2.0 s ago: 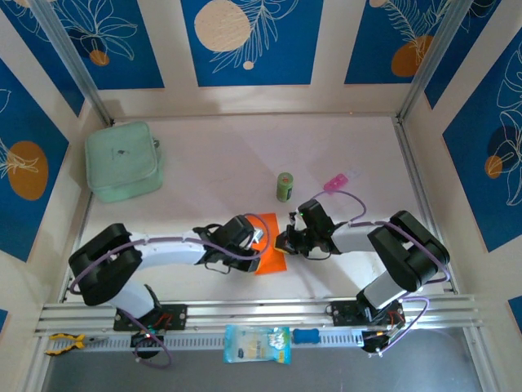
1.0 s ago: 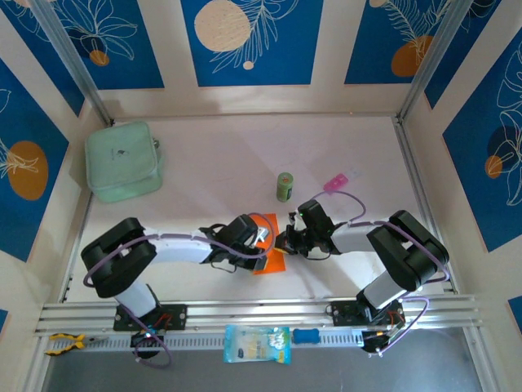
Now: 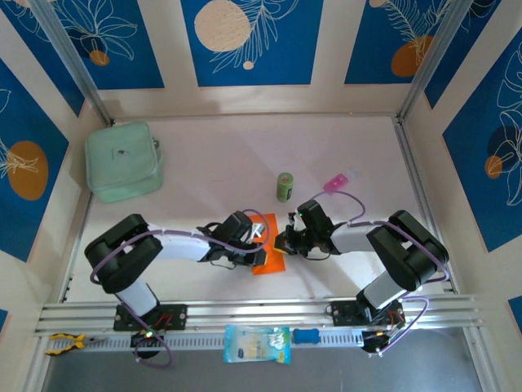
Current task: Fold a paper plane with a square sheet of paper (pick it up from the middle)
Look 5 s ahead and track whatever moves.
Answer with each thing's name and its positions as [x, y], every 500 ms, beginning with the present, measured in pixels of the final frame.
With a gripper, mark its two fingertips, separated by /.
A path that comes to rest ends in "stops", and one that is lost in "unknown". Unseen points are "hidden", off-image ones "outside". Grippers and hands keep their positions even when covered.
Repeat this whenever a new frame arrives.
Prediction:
robot's left gripper: [267, 258]/[267, 258] [258, 266]/[258, 266] [253, 270]/[254, 270] [255, 257]/[257, 257] [259, 260]/[259, 260] [259, 259]/[259, 259] [260, 259]/[260, 259] [259, 259]/[260, 259] [255, 255]/[257, 255] [257, 245]/[259, 246] [255, 247]/[256, 248]
robot's right gripper: [276, 242]/[276, 242] [276, 242]/[276, 242] [276, 242]/[276, 242] [276, 242]/[276, 242] [277, 242]/[277, 242] [268, 250]/[268, 250] [276, 238]/[276, 238] [284, 231]/[285, 231] [279, 239]/[279, 239] [282, 249]/[285, 250] [280, 255]/[286, 258]

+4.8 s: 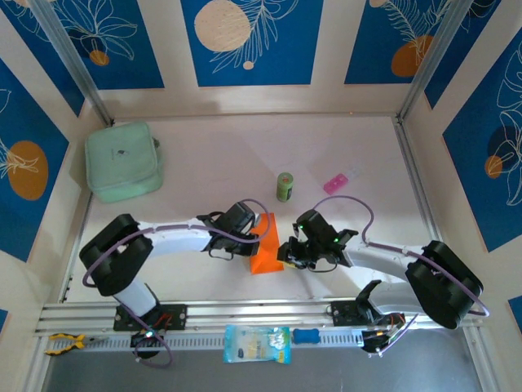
orange sheet of paper: [263, 243] [263, 243] [263, 243] [263, 242] [263, 241] [263, 242] [262, 242] [265, 233] [268, 222] [265, 224] [258, 231]
robot's left gripper: [255, 246]/[257, 246] [255, 247]/[256, 248] [255, 247]/[256, 248] [255, 247]/[256, 247] [255, 247]/[256, 247] [255, 247]/[256, 248] [254, 247]/[256, 248] [238, 235]/[244, 236] [211, 231]/[219, 231] [182, 235]/[190, 231] [180, 237]/[188, 233]
robot's right gripper: [280, 253]/[285, 256] [280, 255]/[286, 258] [278, 257]/[285, 260] [270, 246]/[278, 251] [269, 237]/[276, 242] [269, 235]/[275, 239] [272, 237]/[274, 238] [274, 225]/[274, 226] [272, 212]/[273, 212] [268, 219]/[269, 219] [253, 227]/[255, 226]

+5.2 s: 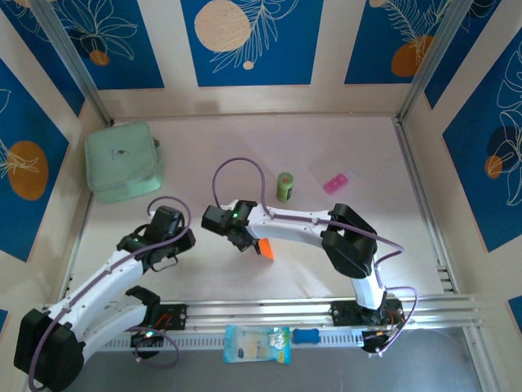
robot's left gripper: [179, 238]/[188, 234] [176, 239]/[185, 235] [194, 232]/[204, 228] [213, 235]/[223, 232] [227, 238]/[235, 235] [236, 243]/[243, 240] [236, 245]/[243, 242] [239, 244]/[244, 242] [241, 242]/[243, 241] [239, 237]/[239, 237] [238, 238]/[238, 238]
robot's right gripper: [252, 226]/[254, 225] [236, 234]/[244, 230] [256, 233]/[260, 233] [261, 241]/[263, 242] [265, 243]/[266, 243] [265, 243]/[266, 243] [265, 243]/[266, 243] [265, 243]/[266, 243] [265, 242]/[266, 243] [259, 236]/[269, 237] [241, 262]/[249, 250]

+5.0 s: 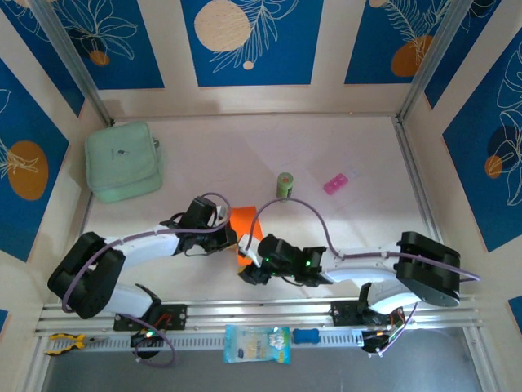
robot's left gripper: [238, 238]/[238, 238] [238, 238]/[238, 238] [238, 238]/[238, 238] [238, 238]/[238, 237] [238, 238]/[238, 237] [238, 238]/[238, 237] [238, 238]/[238, 237] [225, 236]/[234, 232] [216, 232]/[224, 229] [228, 225]/[233, 223] [240, 225]/[243, 224]
robot's right gripper: [241, 262]/[249, 250] [237, 263]/[244, 250] [241, 256]/[247, 247] [243, 254]/[247, 248] [244, 254]/[248, 248] [243, 253]/[247, 247] [245, 251]/[246, 249] [244, 249]/[244, 249] [247, 245]/[247, 244] [243, 249]/[243, 249] [239, 249]/[239, 249]

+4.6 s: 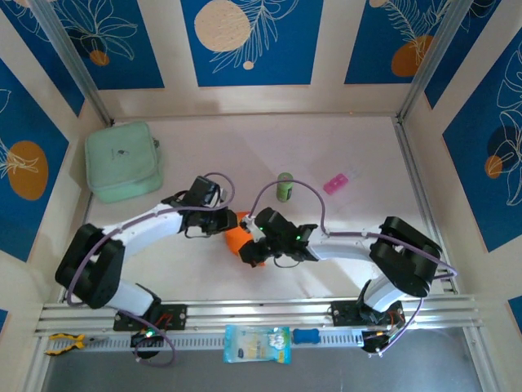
robot's left gripper: [231, 223]/[236, 221] [240, 227]/[243, 226] stops
robot's right gripper: [241, 249]/[241, 249] [239, 249]/[239, 249] [244, 248]/[244, 247] [247, 242]/[247, 242] [248, 239]/[248, 239] [251, 239]/[251, 238] stops

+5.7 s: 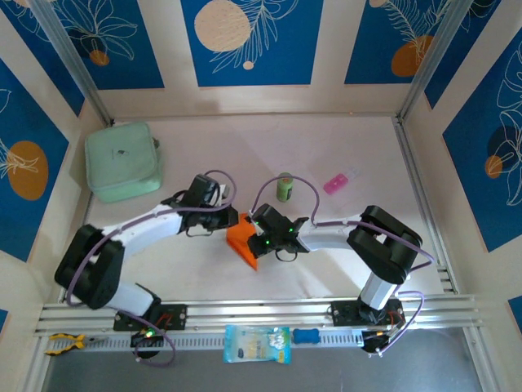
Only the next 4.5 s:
robot's left gripper: [236, 218]/[238, 217] [239, 233]/[239, 233] [244, 239]/[244, 239] [244, 245]/[244, 245] stops
robot's right gripper: [253, 239]/[253, 239] [253, 240]/[253, 240] [253, 240]/[254, 240] [254, 240]/[254, 240] [250, 241]/[258, 239] [247, 246]/[248, 246] [241, 254]/[241, 254] [248, 261]/[249, 261] [256, 267]/[256, 267] [242, 249]/[243, 249]

